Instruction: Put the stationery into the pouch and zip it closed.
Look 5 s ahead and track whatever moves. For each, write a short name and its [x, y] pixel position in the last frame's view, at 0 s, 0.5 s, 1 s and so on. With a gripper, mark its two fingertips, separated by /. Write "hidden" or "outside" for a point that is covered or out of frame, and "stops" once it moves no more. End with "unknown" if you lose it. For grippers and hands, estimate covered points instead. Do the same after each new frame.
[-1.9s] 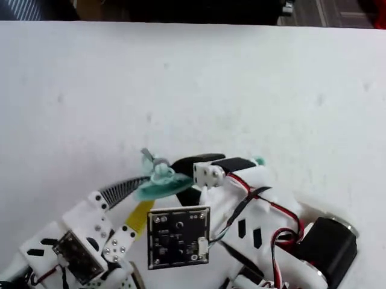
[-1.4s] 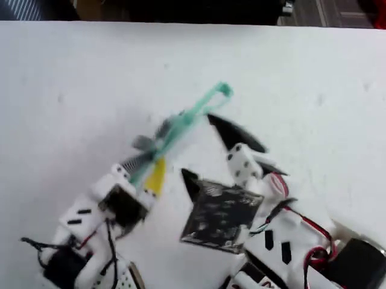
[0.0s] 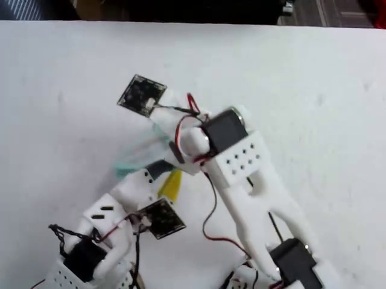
clear pouch with teal zipper: [169, 151] [166, 135] [164, 120] [167, 127] [165, 124] [161, 117] [159, 117] [159, 117] [156, 117] [152, 116] [153, 118]
left gripper: [176, 162]/[182, 167] [162, 148]/[168, 152] [147, 135]/[154, 137] [144, 141]/[166, 152] [143, 138]/[160, 145] [142, 134]/[153, 133] [142, 134]/[152, 133] [142, 134]/[151, 133] [138, 134]/[147, 135] [134, 134]/[143, 138] [136, 136]/[146, 142]
right gripper: [173, 137]/[169, 142] [170, 115]/[163, 123] [167, 92]/[157, 103] [153, 95]/[144, 105] [160, 95]/[150, 103] [202, 97]/[179, 121] [236, 106]/[198, 151] [183, 104]/[152, 150] [174, 102]/[146, 146] [163, 115]/[144, 142] [156, 121]/[144, 138]

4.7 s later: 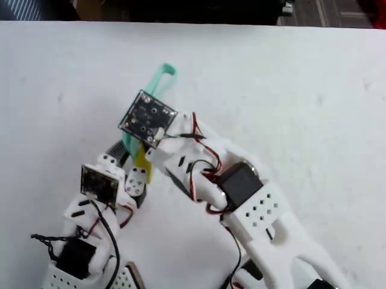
clear pouch with teal zipper: [150, 116] [156, 120] [163, 125] [164, 125] [164, 123] [166, 122] [163, 117] [151, 105] [153, 106] [175, 127] [192, 147]
left gripper: [132, 134]/[142, 140] [138, 137]/[149, 144] [144, 140]/[156, 149] [146, 141]/[158, 146] [146, 140]/[157, 141] [147, 140]/[157, 142] [146, 132]/[155, 136] [139, 112]/[148, 121] [152, 107]/[159, 120] [194, 127]/[197, 142] [225, 146]/[227, 168]
right gripper: [158, 120]/[144, 141] [155, 121]/[144, 137] [152, 122]/[145, 133] [164, 105]/[159, 113] [192, 75]/[186, 81] [214, 56]/[209, 60] [227, 71]/[221, 74] [254, 109]/[247, 111] [276, 132]/[268, 134] [289, 133]/[281, 135] [300, 134]/[292, 135]

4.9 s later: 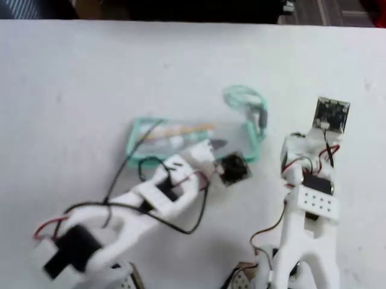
clear pouch with teal zipper: [192, 143] [191, 160] [191, 160] [188, 160] [182, 159] stops
left gripper: [228, 142]/[227, 160] [212, 164]/[226, 199] [105, 135]/[112, 136] [95, 148]/[101, 149] [100, 151]/[106, 152] [73, 163]/[77, 165] [46, 175]/[49, 179] [52, 190]/[55, 192] [88, 154]/[92, 157] [110, 160]/[117, 164] [109, 160]/[115, 163]
right gripper: [300, 134]/[292, 135] [300, 134]/[292, 135] [270, 151]/[262, 154] [259, 142]/[252, 144] [269, 141]/[262, 143] [280, 169]/[274, 172] [292, 197]/[286, 200] [289, 215]/[282, 218] [259, 166]/[253, 168] [244, 149]/[238, 150] [250, 165]/[243, 167]

